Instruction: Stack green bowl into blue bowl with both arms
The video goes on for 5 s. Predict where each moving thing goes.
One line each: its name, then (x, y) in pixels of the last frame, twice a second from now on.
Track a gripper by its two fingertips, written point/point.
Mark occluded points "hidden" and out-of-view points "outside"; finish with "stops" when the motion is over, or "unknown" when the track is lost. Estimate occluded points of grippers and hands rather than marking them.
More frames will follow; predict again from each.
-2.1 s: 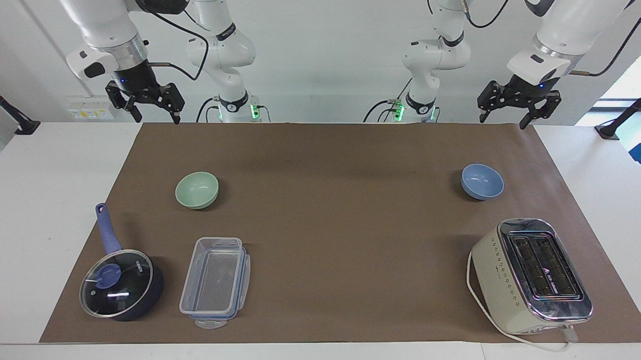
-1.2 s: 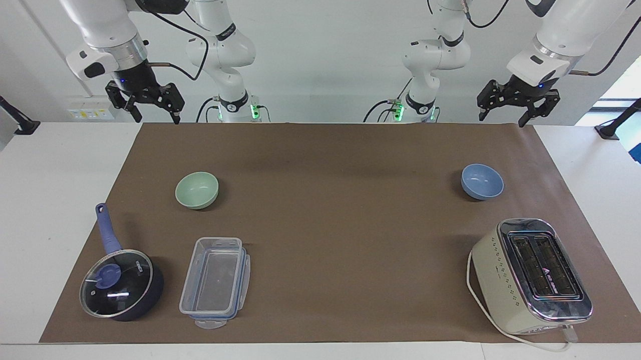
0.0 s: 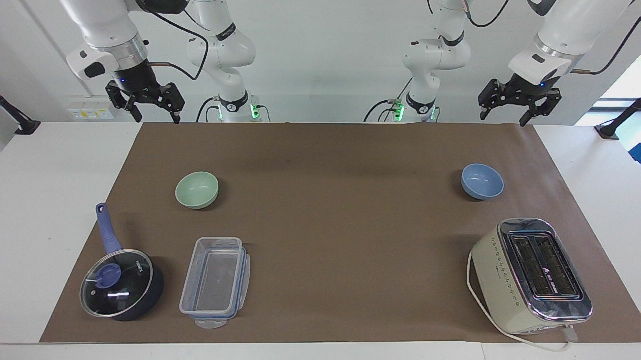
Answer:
robot's left gripper: (485, 118)/(521, 123) (485, 118)/(522, 123) (486, 118)/(523, 123) (486, 118)/(523, 123) (486, 118)/(523, 123) (486, 118)/(523, 123) (487, 118)/(524, 123) (503, 124)/(538, 128) (510, 146)/(544, 150) (509, 161)/(539, 167) (505, 174)/(530, 181)

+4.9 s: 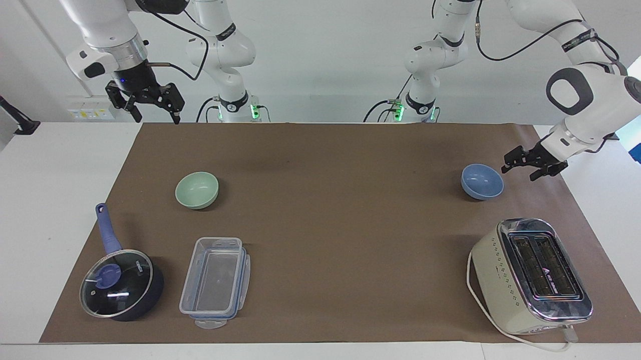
blue bowl: (482, 182) (482, 182) (482, 182) (482, 182) (479, 179) (460, 173) (403, 175) (363, 177) (347, 180) stops
robot's left gripper: (505, 172)/(532, 178) (497, 181)/(519, 186) (490, 184)/(507, 188) (495, 187)/(498, 187) (496, 185)/(497, 185) (471, 178)/(472, 178) (409, 179)/(411, 179) (364, 182)/(365, 182) (361, 184)/(362, 184) (355, 184)/(369, 185) (386, 166)/(413, 169)

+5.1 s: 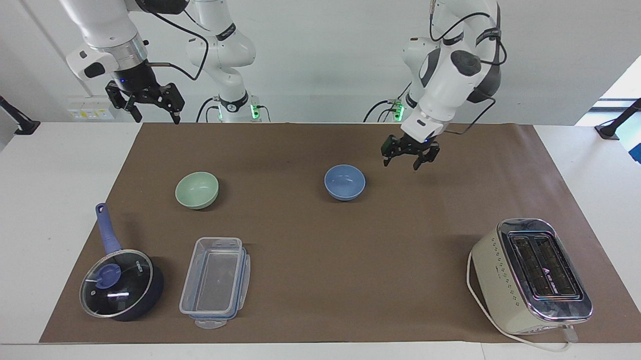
green bowl: (196, 190) (196, 190) (196, 190) (196, 190) (196, 190) (196, 190) (196, 190) (196, 190) (196, 190) (197, 192) (191, 177)
robot's left gripper: (398, 161)/(426, 165) (444, 145)/(477, 150) (478, 130)/(513, 135) (486, 135)/(522, 141) (482, 133)/(519, 139) (480, 130)/(517, 136) (478, 123)/(514, 129) stops
robot's right gripper: (141, 120)/(177, 122) (141, 120)/(177, 122) (141, 120)/(177, 122) (141, 120)/(177, 122) (141, 120)/(177, 122) (147, 151)/(181, 151) (149, 184)/(179, 184) (162, 197)/(189, 196) (171, 200)/(188, 199) (176, 200)/(177, 200) (171, 182)/(172, 182)

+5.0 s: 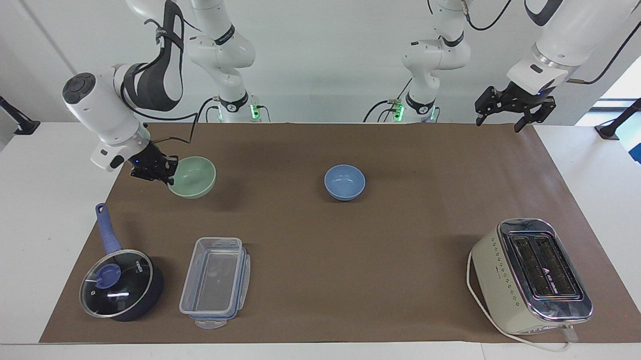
green bowl: (191, 177) (200, 171) (282, 169) (331, 169) (345, 171) (347, 173) (346, 174) (346, 177) stops
robot's right gripper: (172, 181)/(173, 181) (208, 179)/(210, 178) (263, 175)/(265, 175) (313, 173)/(314, 173) (325, 176)/(326, 176) (327, 176)/(328, 176) (326, 178)/(327, 177) (327, 183)/(328, 182) (327, 183)/(328, 183) (325, 183)/(326, 182) (314, 184)/(336, 180)

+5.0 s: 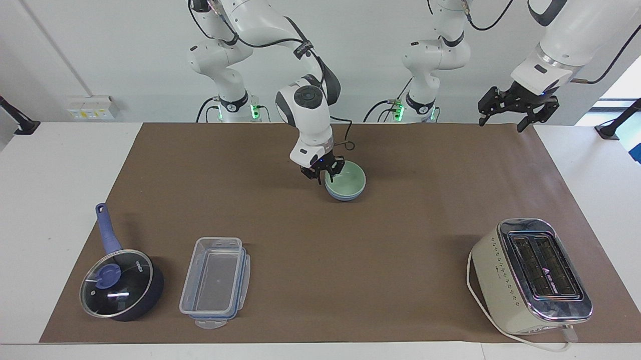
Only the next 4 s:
robot's right gripper: (313, 184)/(336, 180) (257, 180)/(288, 179) (208, 155)/(242, 158) (167, 133)/(203, 137) (136, 120)/(170, 126) stops

